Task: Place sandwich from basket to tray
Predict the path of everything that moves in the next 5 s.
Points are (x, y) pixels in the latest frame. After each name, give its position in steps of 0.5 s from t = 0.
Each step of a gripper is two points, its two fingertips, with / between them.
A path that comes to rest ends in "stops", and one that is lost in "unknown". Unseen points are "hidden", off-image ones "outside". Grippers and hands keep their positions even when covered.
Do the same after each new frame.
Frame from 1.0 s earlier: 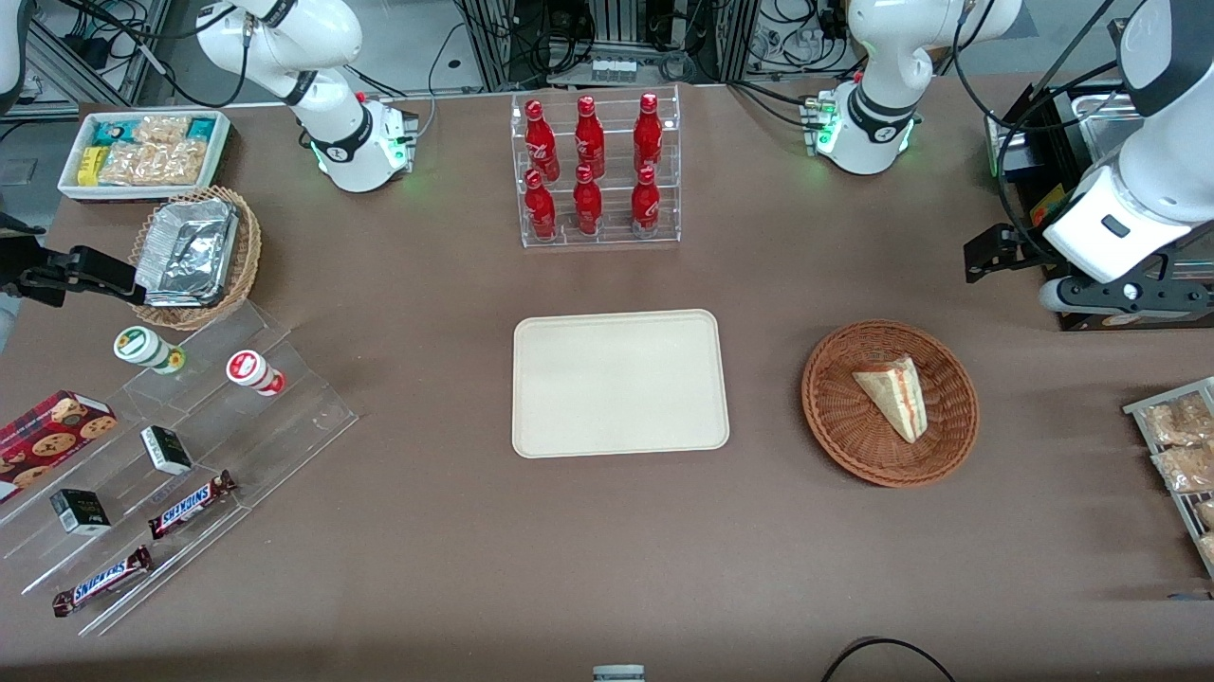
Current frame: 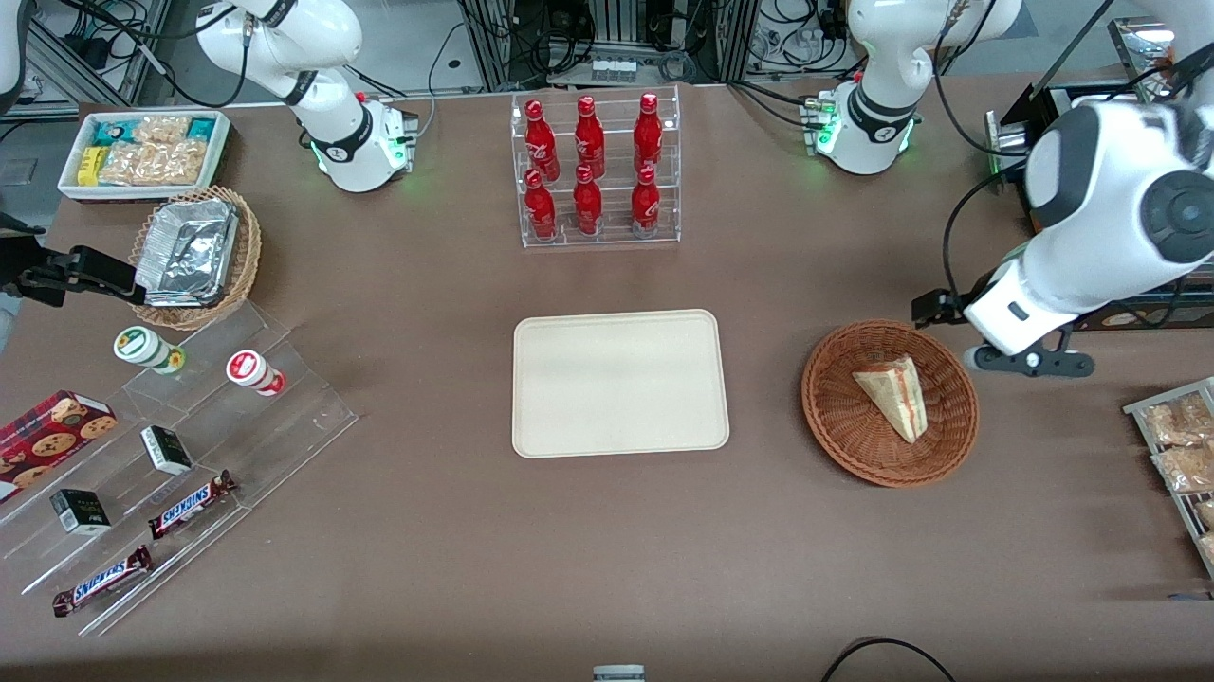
triangular sandwich: (895, 396) (895, 396) (895, 396) (895, 396) (895, 396) (895, 395) (893, 390) (893, 388) (806, 390) (726, 387) (646, 385)
gripper: (921, 322)/(986, 327) (892, 353)/(949, 357) (888, 370)/(939, 358) (888, 384)/(930, 357) (880, 395)/(917, 366) (877, 391)/(905, 368) (885, 373)/(899, 365) (888, 367)/(897, 363) (795, 365)/(805, 362) (704, 364)/(713, 362) (634, 360)/(644, 358)

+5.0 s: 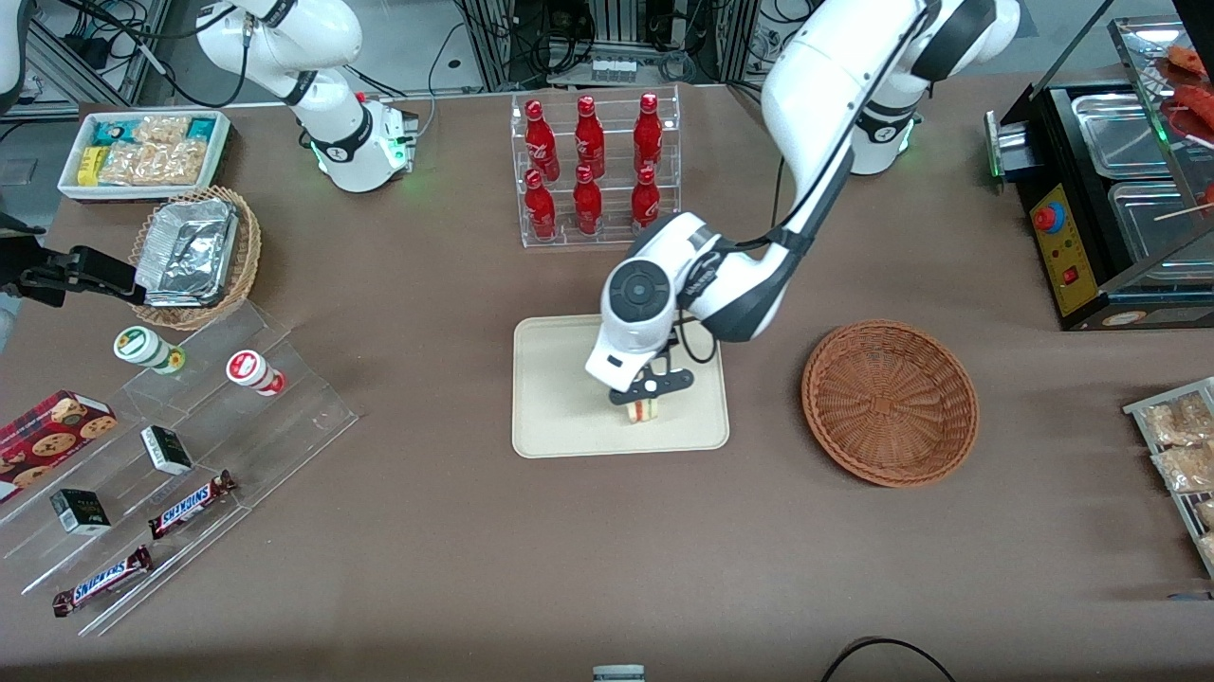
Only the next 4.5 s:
triangular sandwich: (639, 385) (615, 385) stops
gripper: (630, 360)/(640, 357) (602, 364)/(611, 361) (605, 365)/(614, 362) (597, 369)/(625, 359) (582, 371)/(633, 352) (619, 372)/(677, 354) (757, 371)/(821, 356) (867, 352)/(935, 347) (915, 309)/(986, 312) (964, 268)/(1039, 276)

